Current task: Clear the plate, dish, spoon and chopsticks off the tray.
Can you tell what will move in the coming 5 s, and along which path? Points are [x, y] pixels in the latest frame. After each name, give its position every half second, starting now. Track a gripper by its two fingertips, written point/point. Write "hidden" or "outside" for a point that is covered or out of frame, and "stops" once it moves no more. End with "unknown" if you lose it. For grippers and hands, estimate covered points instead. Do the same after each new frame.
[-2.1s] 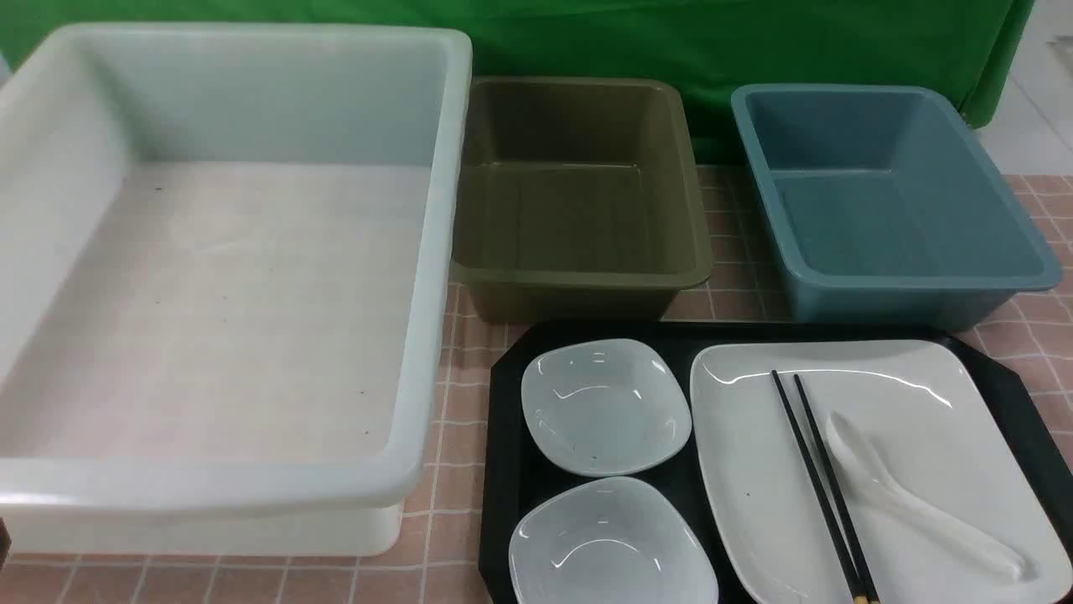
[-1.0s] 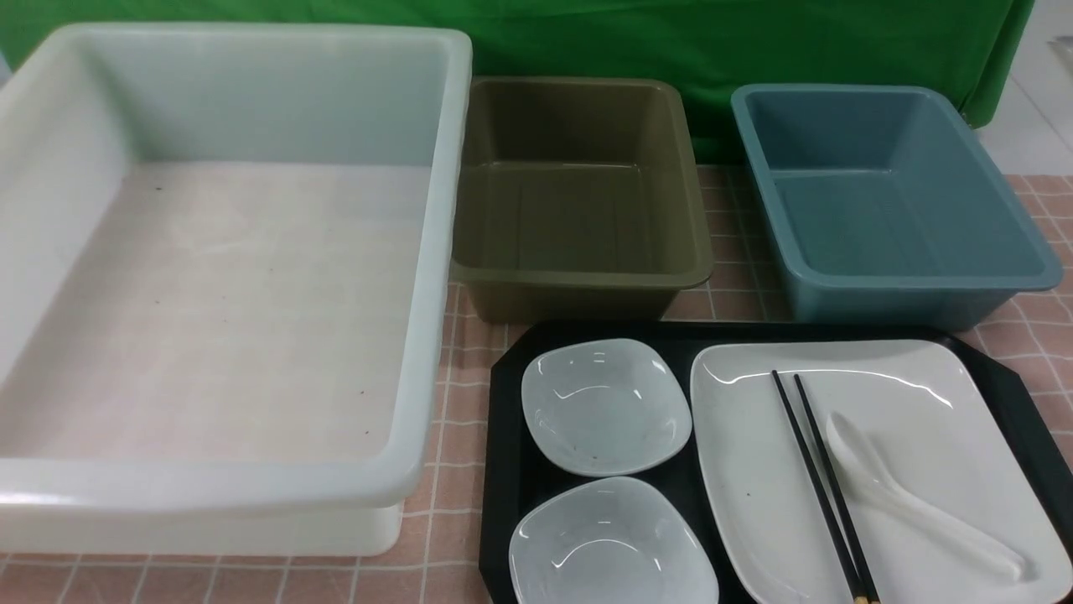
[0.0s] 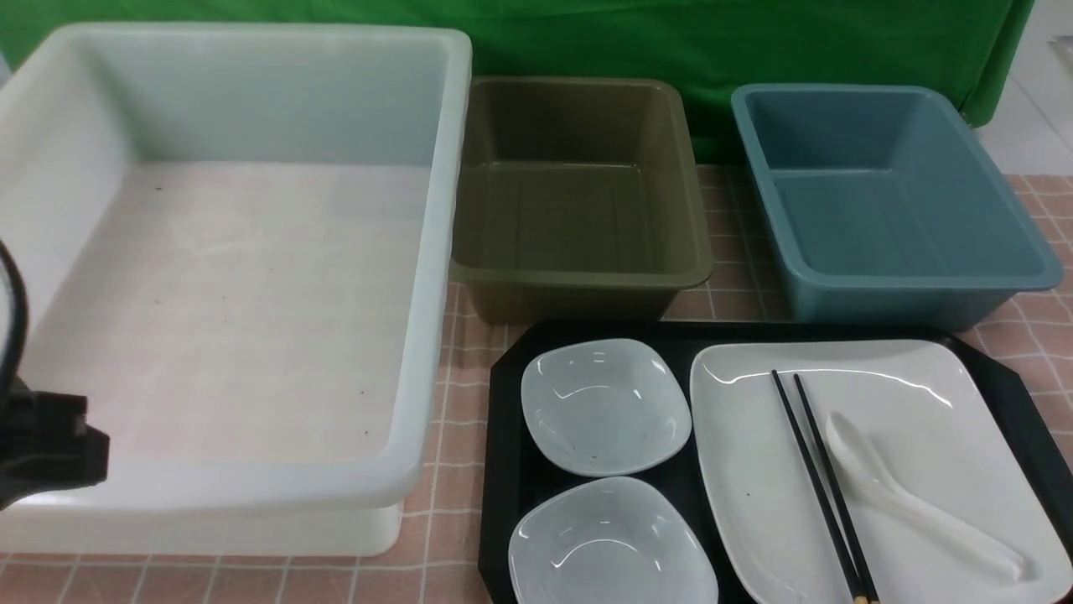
black chopsticks: [828, 495] [828, 495] [828, 495] [828, 495] [811, 464] [870, 199] [889, 108] [853, 183] [827, 235] stops
white soup spoon: [917, 498] [917, 498] [917, 498] [917, 498] [917, 498] [917, 498] [917, 498] [917, 498] [905, 463] [874, 374] [843, 285]
robot's left gripper: [72, 443]/[79, 443] [161, 422]/[162, 422] [375, 404]/[375, 404] [426, 434]/[426, 434] [437, 414]/[438, 415] [583, 151]/[584, 151] [630, 159]/[631, 160] [604, 192]/[606, 193] [459, 374]/[461, 374] [472, 375]/[473, 376] [517, 244]/[519, 245]
robot's right gripper: outside [1033, 383]/[1038, 382] [833, 485]/[889, 472] [814, 529]/[868, 518] [801, 508]/[821, 502] [861, 140]/[883, 139] [884, 137]/[902, 137] [894, 192]/[929, 193] [914, 423]/[960, 398] [899, 525]/[942, 498] [852, 320]/[870, 309]

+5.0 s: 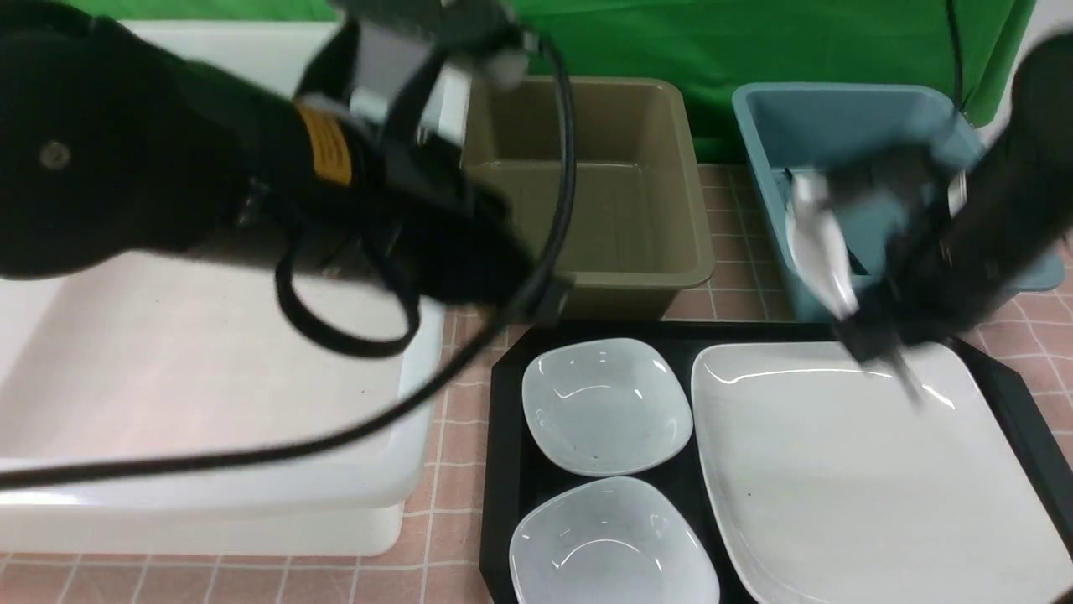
white soup spoon: [843, 285] [701, 144] [619, 230] [639, 226] [639, 226] [639, 226] [639, 226] [639, 226] hidden [639, 226] [639, 226]
small white dish: [612, 554] [612, 554] [612, 554] [612, 554] [612, 554] [612, 554] [616, 561] [636, 545] [595, 415] [310, 160] [280, 366]
robot's left gripper: [517, 244]/[519, 245] [528, 114]/[530, 114] [522, 178]/[524, 179] [595, 376]/[596, 377] [574, 498]/[586, 512] [549, 481]/[589, 533] [566, 518]/[591, 548] [575, 509]/[581, 516] [613, 344]/[616, 346] [170, 163]/[173, 162] [224, 367]/[227, 366]
robot's right gripper: [852, 320]/[870, 309] [650, 102]/[667, 100] [633, 141]/[666, 136] [873, 12]/[877, 10] [993, 427]/[997, 424] [952, 450]/[955, 446] [950, 449]/[953, 446] [950, 412]/[953, 409] [1037, 221]/[1041, 217] [754, 16]/[756, 12] [524, 186]/[527, 183]

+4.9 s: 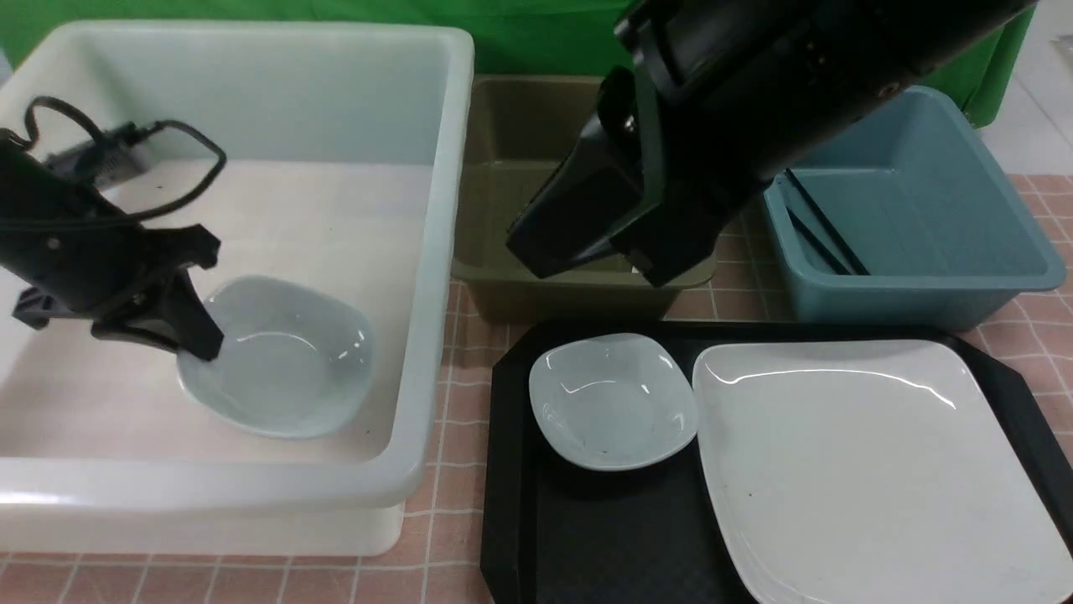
small white dish: [277, 357] [285, 392] [272, 396] [272, 396] hidden [272, 396] [272, 396] [269, 395] [259, 393] stops
small white dish: [612, 401] [612, 401] [612, 401] [612, 401] [611, 399] [546, 318] [287, 79] [236, 325] [262, 378] [256, 381] [253, 383]
robot's left gripper: [210, 349]/[213, 348] [182, 387]/[225, 376] [403, 182]/[406, 183] [665, 413]/[692, 465] [628, 440]/[650, 485] [674, 352]/[676, 355] [271, 17]/[274, 18] [294, 294]/[297, 295] [301, 332]/[341, 339] [390, 197]/[431, 197] [740, 286]/[758, 288]
robot's right gripper: [524, 183]/[527, 179] [550, 179]/[553, 175] [957, 77]/[961, 73] outside outside outside [767, 32]/[770, 30] [550, 200]/[554, 197] [559, 196]/[563, 193] [705, 150]/[708, 147] outside

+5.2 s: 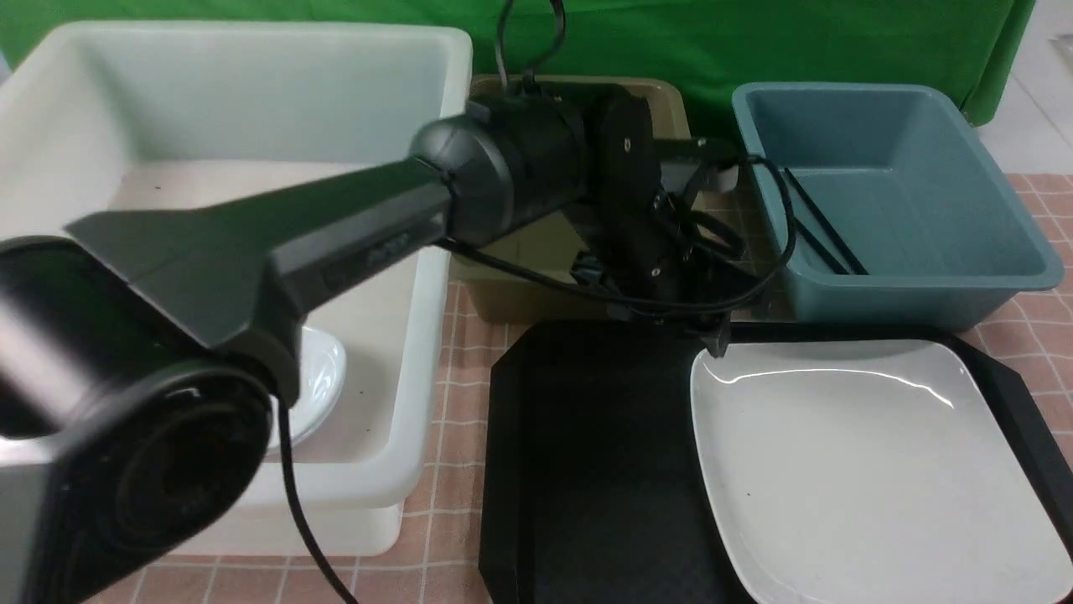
large white square plate: [878, 478] [878, 478] [882, 488] [833, 437] [633, 284] [400, 109] [222, 40] [162, 125] [220, 188] [237, 207] [257, 226]
robot's left gripper: [685, 333]/[729, 342] [690, 372]/[746, 380] [723, 391]/[736, 392] [749, 278]/[751, 279] [731, 163]/[733, 164] outside outside outside [73, 182]/[76, 179] [86, 246]/[116, 220] [108, 162]/[133, 148]
robot's right gripper: outside outside outside outside outside outside [646, 17]/[650, 14] [607, 11]/[612, 9] outside outside outside

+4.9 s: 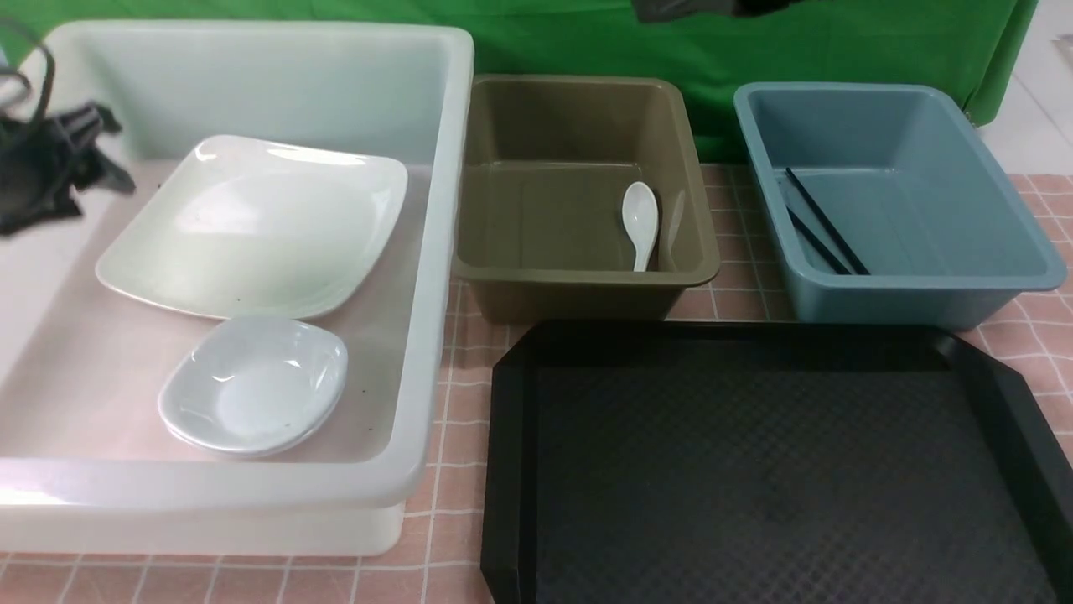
robot's left gripper: [90, 212]/[130, 187] outside [37, 209]/[37, 209] [63, 391]/[65, 392] [48, 383]/[51, 384] [45, 398]/[48, 399] outside/[2, 511] [23, 536]/[26, 536] stops

